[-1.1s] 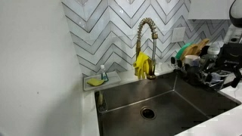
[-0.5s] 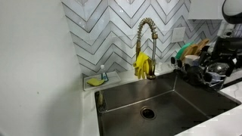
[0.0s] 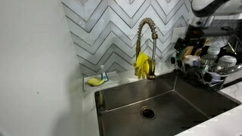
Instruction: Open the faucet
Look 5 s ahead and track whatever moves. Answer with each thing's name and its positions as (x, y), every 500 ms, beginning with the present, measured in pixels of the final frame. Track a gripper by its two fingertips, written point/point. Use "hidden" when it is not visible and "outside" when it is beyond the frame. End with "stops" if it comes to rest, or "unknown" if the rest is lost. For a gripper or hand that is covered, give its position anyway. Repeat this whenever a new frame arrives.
gripper: (191, 55)/(178, 56) (168, 54)/(159, 56) (166, 52)/(157, 55) (161, 55)/(152, 57) (159, 59)/(151, 60) (159, 57)/(151, 59) (159, 57)/(151, 59) (159, 53)/(150, 55) (156, 54)/(147, 56) (157, 56)/(149, 59) (157, 56)/(149, 59)

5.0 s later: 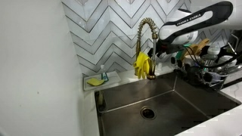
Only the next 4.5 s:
gripper: (157, 56)/(149, 59) (158, 56)/(150, 59) (159, 56)/(150, 59) (159, 56)/(151, 60) (159, 56)/(151, 60) (159, 56)/(151, 59) (163, 47)/(154, 50) (165, 42)/(156, 45) (177, 44)/(169, 48) (177, 51)/(171, 53)

